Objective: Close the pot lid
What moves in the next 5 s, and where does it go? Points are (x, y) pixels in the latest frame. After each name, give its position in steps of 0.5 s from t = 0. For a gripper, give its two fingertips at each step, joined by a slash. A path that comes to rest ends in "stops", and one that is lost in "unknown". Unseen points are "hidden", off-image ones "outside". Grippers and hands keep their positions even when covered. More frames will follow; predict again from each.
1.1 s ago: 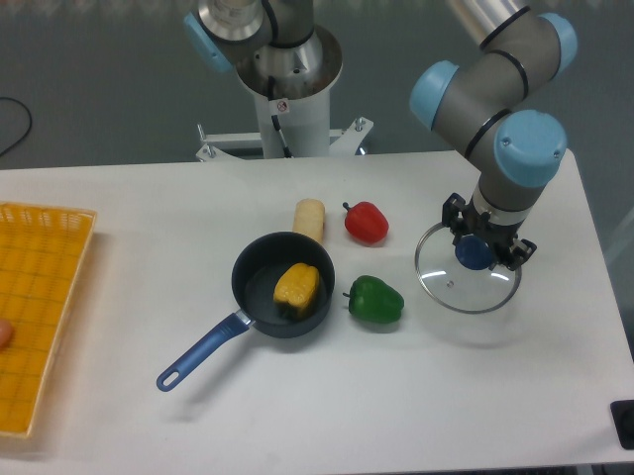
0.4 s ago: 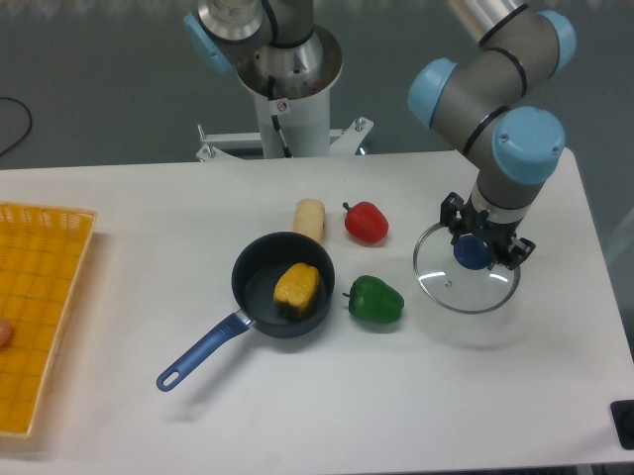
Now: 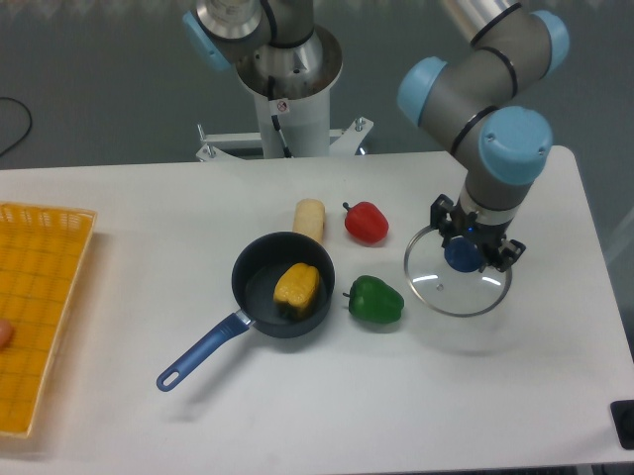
glass pot lid with blue knob: (458, 271) (422, 280) (379, 284) (346, 283) (320, 282) (302, 281) (294, 280) (286, 278) stops
gripper: (478, 265)/(449, 246) (446, 273)/(416, 254) (394, 278)/(365, 259) (359, 277)/(331, 258) (334, 277)/(307, 257) (317, 276)/(291, 256) (305, 274)/(280, 254) (300, 273)/(275, 253) stops

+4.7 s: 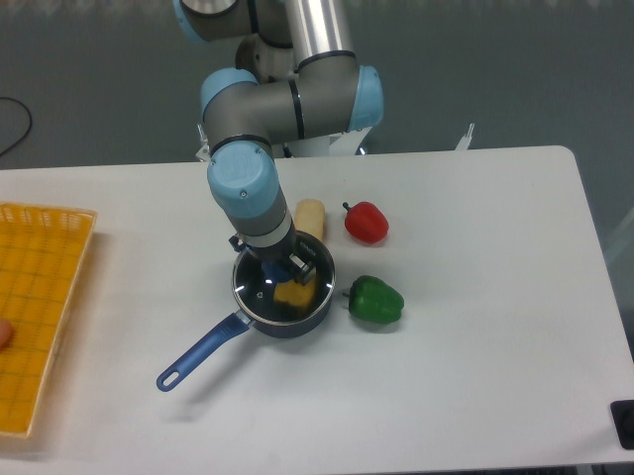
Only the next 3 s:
gripper: (298, 275)/(273, 254) (299, 276)/(271, 253) (304, 279)/(265, 248) (308, 282)/(268, 250) (376, 274)/(332, 240) (487, 235)/(442, 199) (558, 184)/(520, 146)

